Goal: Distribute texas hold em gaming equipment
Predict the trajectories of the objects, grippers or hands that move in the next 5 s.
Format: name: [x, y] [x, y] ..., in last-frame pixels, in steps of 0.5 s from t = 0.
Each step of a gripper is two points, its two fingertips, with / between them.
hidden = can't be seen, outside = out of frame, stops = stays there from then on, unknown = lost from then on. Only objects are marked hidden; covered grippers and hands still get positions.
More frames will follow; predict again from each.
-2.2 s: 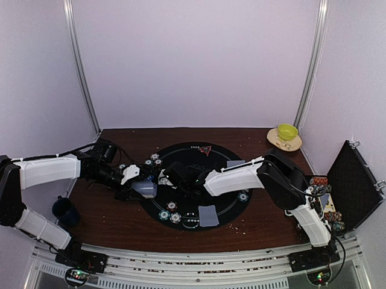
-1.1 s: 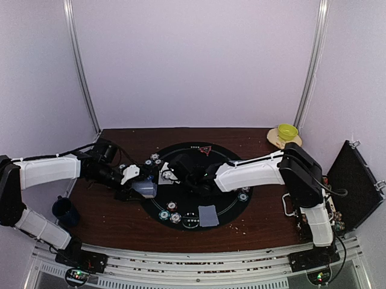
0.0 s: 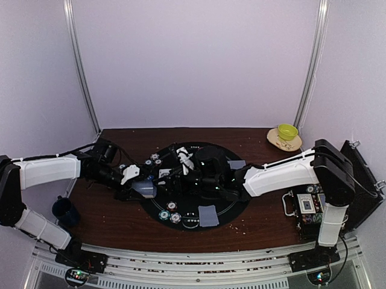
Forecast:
red hearts playing card: [143, 186] [143, 186] [143, 186] [144, 187] [145, 187] [153, 186] [178, 162] hidden hidden hidden hidden
right gripper: [154, 182]/[162, 191] [141, 187]/[151, 195] [142, 188]/[150, 194] [150, 187]/[152, 190] [153, 187]/[154, 189] [161, 183]/[161, 185] [184, 161]/[185, 163] [198, 159]/[199, 160] [193, 168]/[194, 170] [192, 173]/[193, 174] [194, 175]/[195, 176]

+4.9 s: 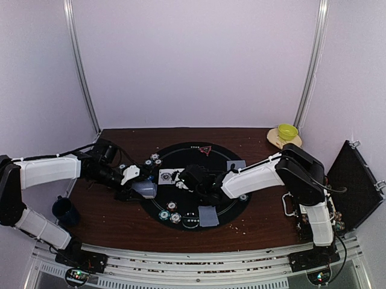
right gripper: [194, 175]/[195, 176] [195, 175]/[196, 176] [194, 175]/[195, 175] [192, 175]/[195, 173] [191, 175]/[195, 172] [189, 176]/[195, 172] [185, 170]/[194, 177] [173, 169]/[184, 182] [150, 181]/[160, 191] [146, 183]/[156, 193] [178, 154]/[184, 166]

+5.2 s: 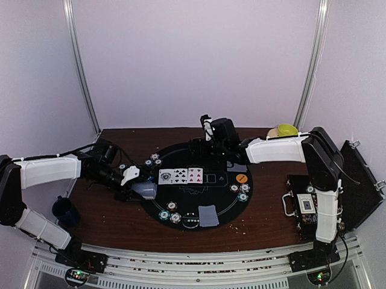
right gripper: [189, 144]/[193, 157] [192, 140]/[195, 152] [195, 144]/[197, 155] [196, 145]/[198, 155] [199, 144]/[200, 155] [198, 144]/[200, 154] [197, 144]/[198, 154] [195, 144]/[197, 153] [194, 144]/[195, 153] [196, 144]/[197, 153] [200, 144]/[202, 153]

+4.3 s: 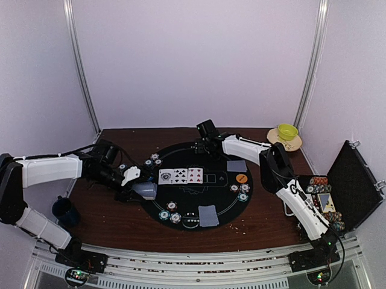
right gripper: [195, 144]/[196, 153] [199, 144]/[200, 153] [204, 144]/[205, 155] [200, 146]/[201, 157] [197, 123]/[197, 135] [200, 133]/[200, 144] [197, 139]/[199, 149] [195, 144]/[197, 155] [193, 147]/[195, 158] stops

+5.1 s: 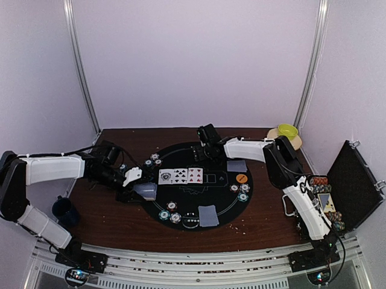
blue-backed card deck: [145, 190] [145, 190] [145, 190] [145, 190] [145, 190] [138, 183] [137, 182] [136, 180] stops
left gripper: [145, 200]/[150, 179] [145, 200]/[150, 179] [145, 200]/[150, 179] [145, 200]/[150, 179] [145, 200]/[150, 179] [140, 194]/[144, 173] [139, 192]/[143, 171] [138, 190]/[142, 169] stops
right gripper: [193, 149]/[195, 160] [188, 148]/[190, 160] [189, 147]/[192, 158] [192, 148]/[194, 157] [197, 152]/[199, 161] [182, 156]/[187, 163] [177, 160]/[182, 167] [172, 165]/[177, 171] [167, 168]/[173, 175] stops

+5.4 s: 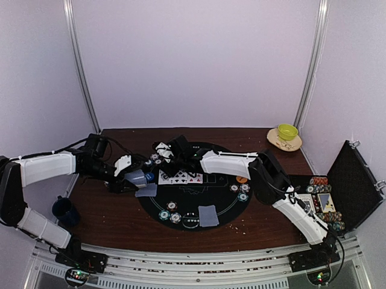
right gripper: [164, 170]/[170, 176] [164, 170]/[170, 176] [167, 170]/[173, 177] [169, 170]/[176, 177] [165, 173]/[172, 180] [158, 177]/[166, 184] [155, 178]/[163, 185] [155, 179]/[165, 188] [158, 170]/[168, 178] [161, 168]/[171, 176] [163, 175]/[173, 184]

